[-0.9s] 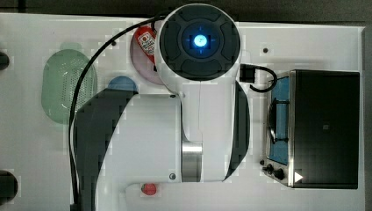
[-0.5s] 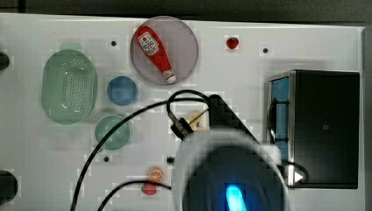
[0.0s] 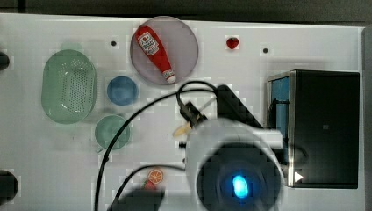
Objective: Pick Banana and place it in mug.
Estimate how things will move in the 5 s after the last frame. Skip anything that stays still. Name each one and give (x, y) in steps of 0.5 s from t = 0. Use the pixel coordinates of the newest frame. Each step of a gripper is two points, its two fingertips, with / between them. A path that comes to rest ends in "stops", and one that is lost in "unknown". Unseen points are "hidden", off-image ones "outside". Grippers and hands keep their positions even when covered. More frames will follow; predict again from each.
yellow peeled banana: (191, 125) (191, 125) (191, 125) (191, 125) hidden hidden hidden (202, 126) hidden (131, 144) hidden
gripper: (222, 149)/(195, 116) (211, 136)/(187, 120) (211, 130)/(186, 126) (213, 128)/(190, 125) (204, 123)/(185, 122) (203, 122)/(192, 121) (212, 130)/(199, 128) (220, 131)/(205, 129) (198, 137)/(180, 133) (121, 144)/(107, 141) (98, 137)/(87, 133)

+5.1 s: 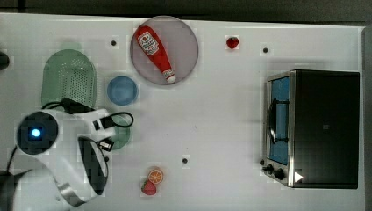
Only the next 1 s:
gripper: (103, 140)/(92, 135) (119, 145)/(107, 139) (124, 147)/(101, 134)

